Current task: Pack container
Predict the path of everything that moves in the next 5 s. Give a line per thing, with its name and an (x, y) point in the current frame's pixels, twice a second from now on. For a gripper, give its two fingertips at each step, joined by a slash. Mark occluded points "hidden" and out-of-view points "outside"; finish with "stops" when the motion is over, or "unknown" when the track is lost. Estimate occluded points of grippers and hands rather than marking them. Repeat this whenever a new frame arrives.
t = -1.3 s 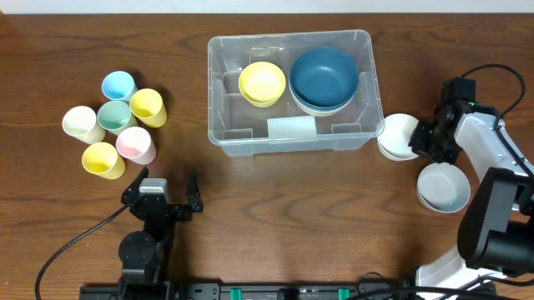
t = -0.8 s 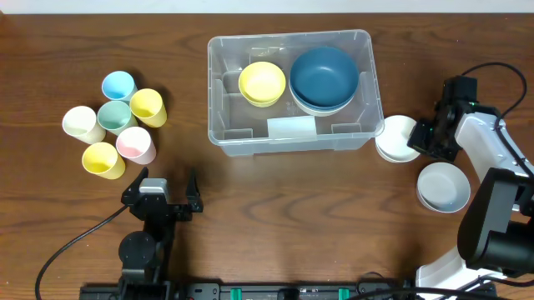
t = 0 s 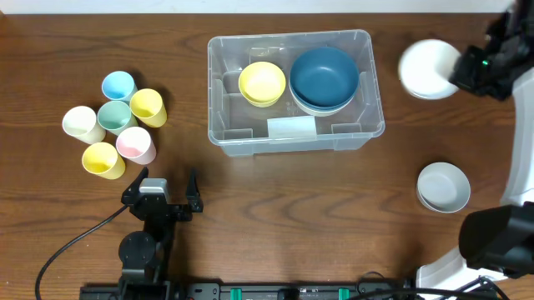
small white bowl: (430, 69) (368, 74) (306, 79) (260, 78) stops
robot's right gripper: (454, 78)/(454, 78) (306, 64)/(307, 64) (281, 66)/(281, 66) (268, 77)/(287, 72) (274, 88)/(297, 82) (362, 91)/(399, 91) (402, 122)/(435, 133) (412, 162)/(434, 179) (412, 169)/(426, 182) (415, 171)/(422, 177) (415, 176)/(418, 179)

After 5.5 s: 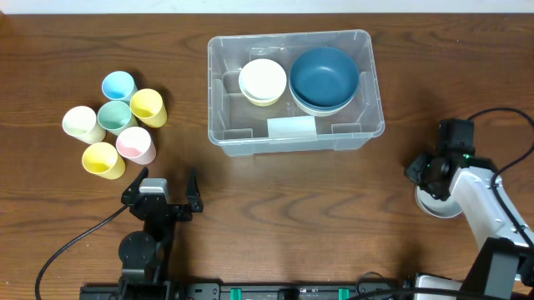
small grey bowl: (441, 193) (449, 99) (334, 64) (276, 56) (264, 70) (262, 77) stops
robot's left gripper: (148, 168)/(192, 168) (148, 168)/(192, 168) (148, 168)/(192, 168) (148, 168)/(192, 168) (148, 168)/(192, 168) (148, 168)/(192, 168) (148, 168)/(192, 168) (148, 168)/(192, 168) (149, 168)/(192, 169) (126, 168)/(177, 166) (118, 115)/(173, 111)
robot's right gripper: (420, 176)/(420, 176) (429, 82)/(429, 82) (300, 60)/(300, 60) (254, 72)/(254, 72) (246, 85)/(253, 81) (238, 81)/(251, 73) (290, 56)/(332, 45) (446, 44)/(496, 63) (511, 59)/outside stops

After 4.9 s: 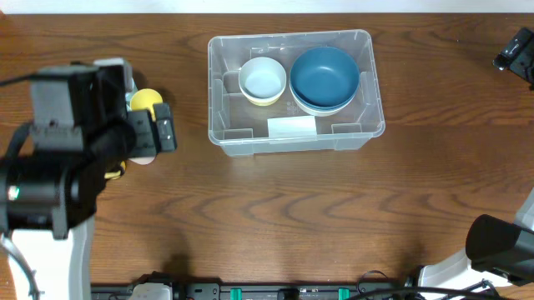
yellow cup: (149, 107) (149, 107) (149, 107) (149, 107) (151, 109) (153, 112) hidden hidden hidden (300, 133) (300, 133)
robot's left gripper: (114, 117)/(170, 114) (123, 89)/(173, 86) (143, 95)/(186, 97) (147, 104)/(179, 105) (163, 109)/(174, 109) (168, 111)/(169, 111) (169, 77)/(170, 77) (280, 99)/(281, 100) (317, 127)/(317, 128) (313, 130)/(319, 136) (305, 128)/(320, 140)

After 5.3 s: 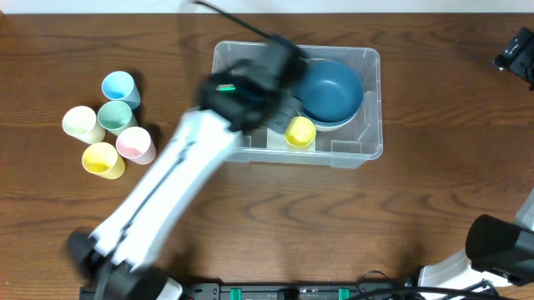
pink cup: (136, 145) (136, 145) (138, 147) (140, 149) (144, 144) (149, 133) hidden hidden hidden (295, 130) (295, 130)
robot's left gripper: (261, 94)/(286, 108) (142, 116)/(171, 113) (141, 147)/(168, 141) (151, 147)/(168, 143) (157, 150)/(158, 150) (196, 117)/(197, 117) (295, 117)/(296, 117) (304, 132)/(305, 133) (290, 120)/(311, 135) (150, 124)/(180, 122) (106, 168)/(132, 155)

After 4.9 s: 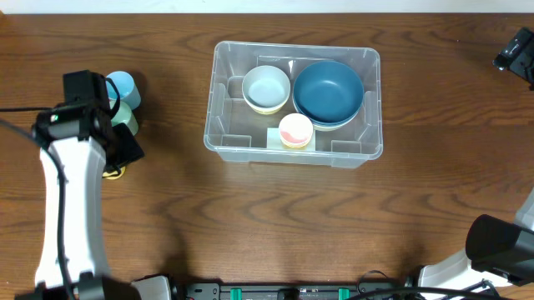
yellow cup: (103, 161) (103, 161) (103, 161) (103, 161) (104, 161) (105, 161) (106, 162) (116, 167) (149, 139) (229, 87) (249, 78)
robot's left gripper: (103, 167)/(130, 154) (119, 166)/(143, 157) (121, 166)/(144, 158) (129, 154)/(153, 147) (98, 150)/(126, 139) (102, 150)/(129, 140) (120, 156)/(126, 153) (132, 160)/(133, 160) (166, 137)/(167, 137) (234, 97)/(235, 98) (257, 75)/(258, 76)

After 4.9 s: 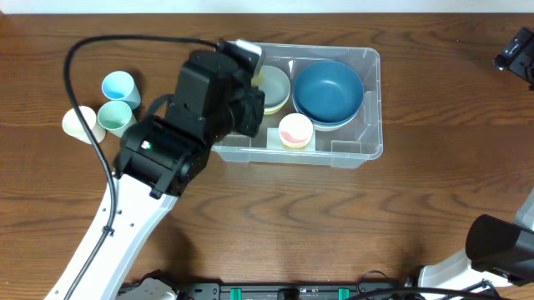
yellow cup: (249, 78) hidden hidden hidden hidden (295, 126) stops
mint green cup: (118, 119) (118, 119) (118, 119) (118, 119) (118, 119) (118, 119) (118, 119) (118, 119) (120, 122) (122, 127) (127, 135)
robot's left gripper: (254, 86)/(255, 86) (285, 88)/(286, 89) (297, 119)/(298, 120) (308, 133)/(308, 133) (297, 125)/(313, 138) (227, 86)/(256, 96) (107, 101)/(141, 93) (115, 116)/(146, 111) (126, 123)/(155, 121) (137, 125)/(138, 125) (143, 129)/(144, 129)

